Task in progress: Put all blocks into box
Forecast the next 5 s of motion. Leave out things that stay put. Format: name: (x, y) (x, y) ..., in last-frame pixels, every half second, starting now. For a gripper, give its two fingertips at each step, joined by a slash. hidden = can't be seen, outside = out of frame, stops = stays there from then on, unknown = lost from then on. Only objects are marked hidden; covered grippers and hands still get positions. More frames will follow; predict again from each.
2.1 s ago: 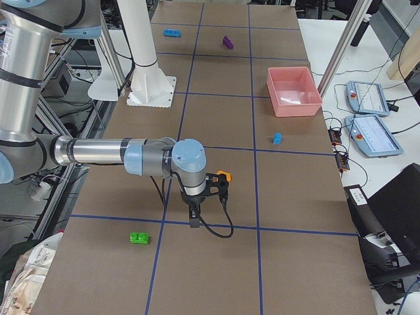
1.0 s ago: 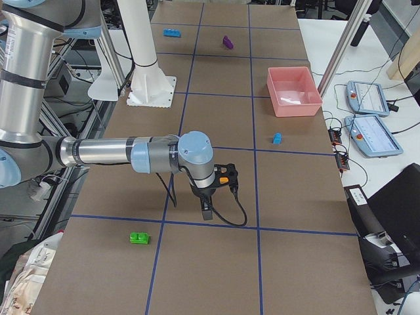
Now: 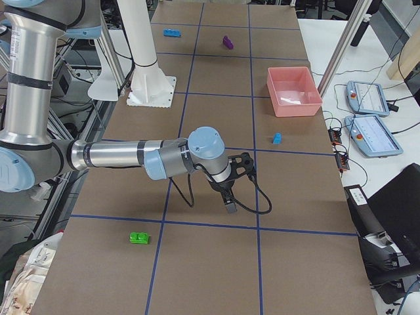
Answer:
orange block: hidden hidden (224, 177) (224, 177) (224, 177) (224, 176) (225, 175) (227, 173) (246, 147) (270, 117) (292, 90)
robot's right gripper: (228, 184)/(235, 206) (224, 166)/(231, 185) (220, 162)/(223, 179) (221, 163)/(223, 179) (221, 167)/(224, 183) (220, 173)/(223, 185) (221, 173)/(223, 183) (225, 168)/(227, 174) (244, 139)/(246, 144) (267, 103)/(268, 108) (289, 86)/(290, 91)

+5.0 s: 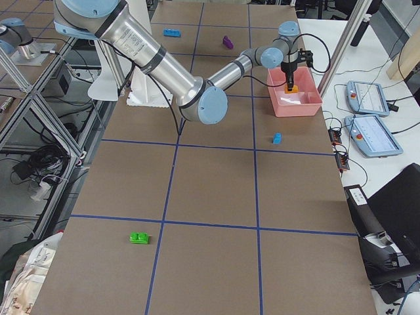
orange block: (291, 89) (294, 96) (292, 101) (284, 105) stops
robot's left gripper: outside outside outside outside outside outside (239, 7)/(231, 11) (233, 23)/(224, 27) (229, 33)/(220, 37) (229, 37)/(220, 41) (227, 39)/(222, 42)
robot's right gripper: (288, 87)/(289, 91) (294, 90)/(295, 94) (292, 98)/(293, 102) (290, 94)/(292, 103) (292, 80)/(294, 90) (285, 81)/(289, 92) (266, 95)/(270, 107) (249, 102)/(253, 116) stops

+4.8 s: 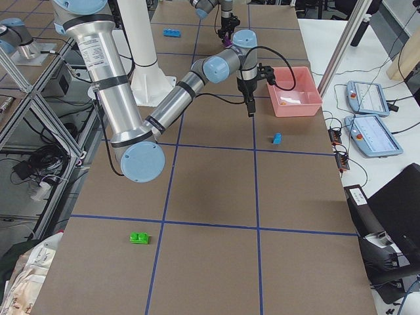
purple block: (228, 43) (228, 42) (228, 40) (235, 36) (253, 42) (271, 50) (281, 60) (280, 74) (280, 83) stops
robot's left gripper: (228, 39)/(222, 42) (227, 39)/(222, 41) (227, 38)/(224, 40) (236, 31)/(235, 33) (249, 33)/(249, 35) (267, 44)/(268, 46) (280, 61)/(281, 64) (278, 68)/(279, 72) (275, 64)/(277, 73) (263, 47)/(261, 56) (256, 39)/(253, 47)
robot's right gripper: (247, 102)/(251, 116) (247, 102)/(251, 115) (247, 101)/(251, 115) (247, 102)/(252, 115) (247, 102)/(252, 116) (248, 105)/(253, 118) (251, 108)/(255, 122) (258, 115)/(263, 129) (266, 116)/(271, 129) (279, 122)/(283, 136) (282, 126)/(286, 138)

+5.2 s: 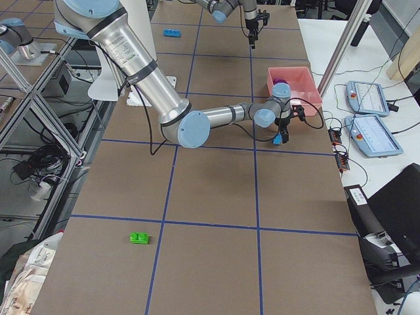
small blue block: (277, 138) (277, 137) (277, 136) (280, 127) (286, 112) (292, 96) (292, 92) (286, 99) stops
robot's left gripper: (255, 39)/(253, 48) (255, 40)/(252, 48) (255, 40)/(252, 48) (255, 40)/(252, 48) (255, 40)/(252, 48) (255, 40)/(252, 48) (255, 40)/(252, 48) (255, 40)/(252, 48) (245, 37)/(241, 45) (227, 29)/(223, 37) (211, 25)/(207, 33)
robot's right gripper: (281, 130)/(285, 142) (278, 136)/(281, 146) (277, 135)/(279, 142) (281, 124)/(282, 129) (290, 97)/(290, 102) (297, 86)/(297, 90) (293, 84)/(293, 89) (291, 76)/(290, 85) (284, 72)/(284, 83) (272, 83)/(273, 95) (256, 95)/(259, 108)

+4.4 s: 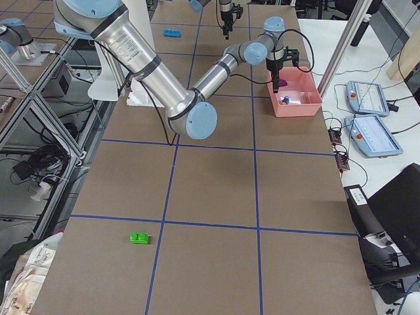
robot's left gripper: (230, 30)/(226, 38) (214, 25)/(210, 33) (197, 23)/(194, 31) (185, 18)/(181, 25) (180, 22)/(176, 29) (177, 27)/(173, 33) (175, 28)/(172, 33) (175, 30)/(173, 33) (174, 30)/(173, 33) (174, 30)/(172, 32) (178, 26)/(177, 28)
robot's right gripper: (275, 80)/(276, 93) (258, 93)/(261, 107) (251, 99)/(255, 113) stops

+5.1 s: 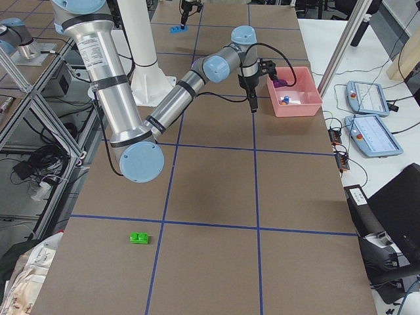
long blue block: (178, 29) (199, 32) (219, 35) (244, 44) (269, 53) (283, 63) (286, 73) (285, 81) (285, 90) stops
robot's left gripper: (181, 26)/(180, 28) (202, 29)/(201, 30) (220, 30)/(220, 30) (245, 31)/(245, 32) (273, 45)/(274, 46) (289, 57)/(290, 59) (287, 65)/(289, 68) (283, 66)/(287, 71) (275, 57)/(276, 62) (259, 38)/(256, 43) (251, 31)/(247, 35)
robot's right gripper: (250, 98)/(254, 112) (248, 108)/(253, 122) (242, 133)/(249, 148) (223, 161)/(232, 179) (212, 173)/(219, 192) (209, 177)/(215, 197) (209, 179)/(215, 199) (209, 179)/(214, 200) (198, 188)/(202, 209) (172, 207)/(172, 230) (157, 221)/(155, 245)

